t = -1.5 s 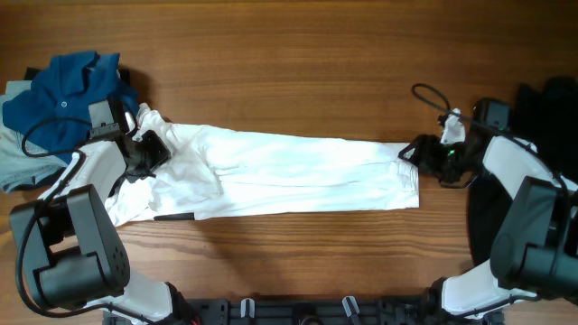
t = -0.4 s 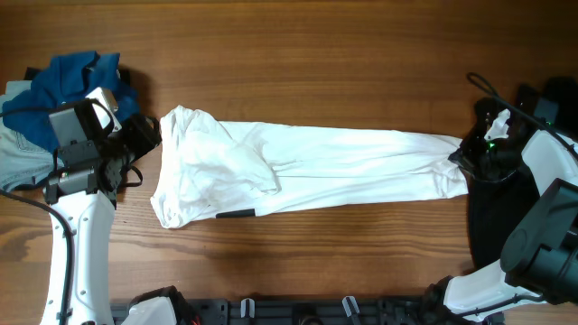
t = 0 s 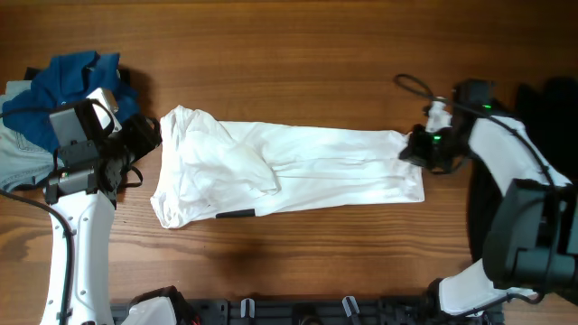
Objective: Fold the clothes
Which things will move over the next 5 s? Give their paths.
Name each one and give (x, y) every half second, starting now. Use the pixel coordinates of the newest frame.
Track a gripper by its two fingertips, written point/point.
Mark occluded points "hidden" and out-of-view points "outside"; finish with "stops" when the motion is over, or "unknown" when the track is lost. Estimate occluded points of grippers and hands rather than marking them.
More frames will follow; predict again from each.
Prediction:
robot's right gripper: (400, 156)/(400, 157) (357, 156)/(372, 160) (375, 141)/(384, 143) (362, 167)/(388, 173) (371, 169)/(396, 173) (373, 172)/(386, 176) (390, 182)/(390, 182) (378, 158)/(399, 162) (383, 154)/(386, 154) (404, 147)/(404, 148) (370, 158)/(398, 160)

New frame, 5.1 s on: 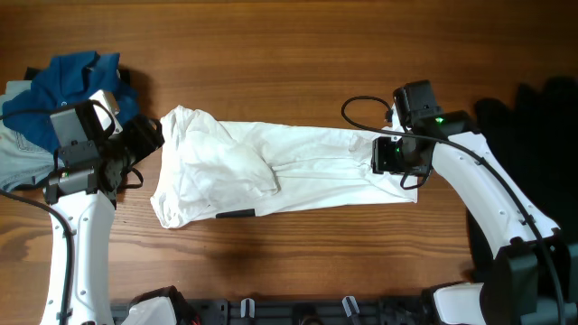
white T-shirt with black print: (274, 168) (274, 168) (274, 168) (274, 168) (273, 168) (269, 168) (270, 168) (270, 168) (268, 170) (278, 169) (314, 166)
robot's right gripper: (373, 164)/(397, 165) (369, 175)/(389, 177) (382, 185)/(384, 185) (365, 166)/(390, 170) (376, 179)/(377, 179) (356, 182)/(357, 182) (368, 166)/(369, 166) (367, 157)/(369, 158) (391, 146)/(420, 155) (386, 168)/(386, 169) (431, 152)/(432, 152)

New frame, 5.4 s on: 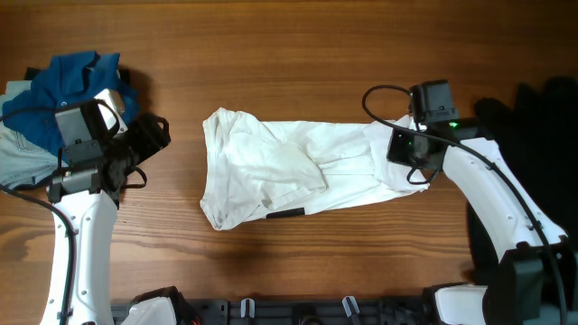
white T-shirt with black print: (304, 166) (294, 167) (302, 165) (313, 169) (300, 169) (295, 169) (295, 169) (294, 169) stops
robot's left gripper: (139, 139)/(164, 123) (140, 139)/(165, 123) (140, 139)/(165, 123) (140, 139)/(165, 123) (140, 140)/(165, 124) (140, 142)/(166, 126) (140, 141)/(166, 125) (140, 141)/(166, 125) (140, 141)/(166, 125) (140, 141)/(166, 125) (167, 150)/(197, 134)
robot's right gripper: (399, 153)/(400, 153) (371, 167)/(372, 167) (395, 148)/(396, 148) (429, 158)/(430, 158) (354, 160)/(368, 161) (343, 157)/(369, 159) (343, 174)/(361, 173) (341, 182)/(349, 181) (337, 175)/(338, 175) (314, 177)/(329, 173) (336, 151)/(336, 151)

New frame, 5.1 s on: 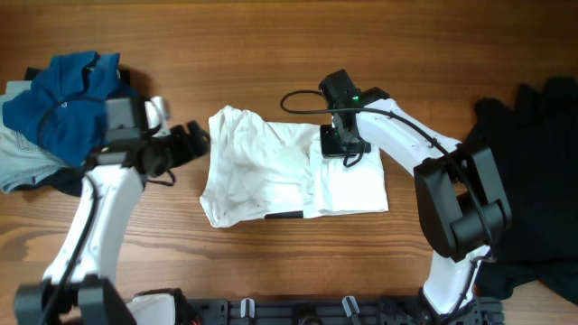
white T-shirt with black print: (290, 169) (290, 169) (292, 170) (281, 170) (255, 168) (285, 179) (297, 184) (297, 181) (297, 180) (298, 181) (300, 185)
robot's left gripper: (175, 152)/(207, 138) (200, 160)/(231, 152) (228, 171)/(251, 173) (234, 180)/(235, 180) (198, 145)/(199, 144) (315, 180)/(316, 180) (326, 182)/(343, 187) (294, 162)/(322, 168) (242, 157)/(267, 155) (279, 164)/(279, 164) (330, 170)/(330, 170)
robot's right gripper: (335, 151)/(336, 151) (335, 151)/(336, 151) (335, 151)/(336, 151) (338, 151)/(338, 151) (372, 112)/(373, 113) (393, 110)/(396, 110) (387, 109)/(404, 113) (385, 109)/(406, 113) (385, 109)/(406, 114) (385, 109)/(406, 114) (392, 107)/(413, 114)

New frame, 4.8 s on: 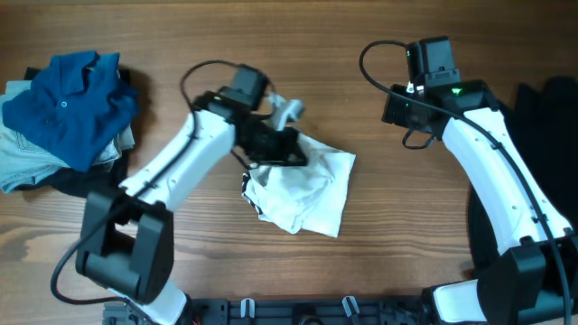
white T-shirt with black print: (299, 184) (303, 186) (303, 186) (303, 185) (303, 185) (320, 185) (329, 184) stops
robot's left gripper: (305, 162)/(305, 162) (344, 174)/(355, 179) (259, 125)/(288, 130) (193, 120)/(230, 116) (198, 125)/(233, 121) (196, 125)/(234, 120) (196, 125)/(234, 120) (194, 125)/(233, 120) (193, 121)/(234, 116) (202, 123)/(241, 118) (256, 158)/(285, 159)
robot's right gripper: (390, 108)/(411, 114) (392, 107)/(414, 114) (349, 122)/(368, 122) (304, 183)/(322, 173) (350, 162)/(351, 162) (395, 136)/(416, 138) (310, 200)/(329, 189) (323, 223)/(323, 222) (332, 235)/(335, 232) (333, 181)/(351, 178) (326, 169)/(345, 173)

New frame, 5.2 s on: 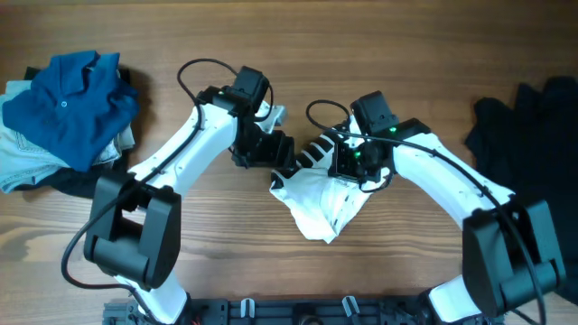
white T-shirt with black print: (327, 183) (327, 183) (327, 183) (327, 183) (327, 183) (338, 180) (345, 178) (345, 177) (345, 175) stops
robot's left gripper: (266, 163)/(293, 165) (269, 162)/(296, 165) (240, 152)/(269, 152) (239, 152)/(269, 152) (252, 154)/(279, 155) (273, 179)/(292, 183) (280, 154)/(305, 155) (312, 183)/(312, 183) (284, 140)/(284, 140) (291, 168)/(309, 154) (311, 182)/(337, 165)
robot's right gripper: (329, 173)/(334, 174) (342, 175)/(352, 177) (324, 169)/(327, 170) (339, 179)/(339, 179) (358, 175)/(359, 175) (365, 171)/(365, 171) (370, 149)/(371, 149) (367, 158)/(367, 158) (370, 144)/(370, 144) (367, 166)/(367, 166) (367, 166)/(367, 166)

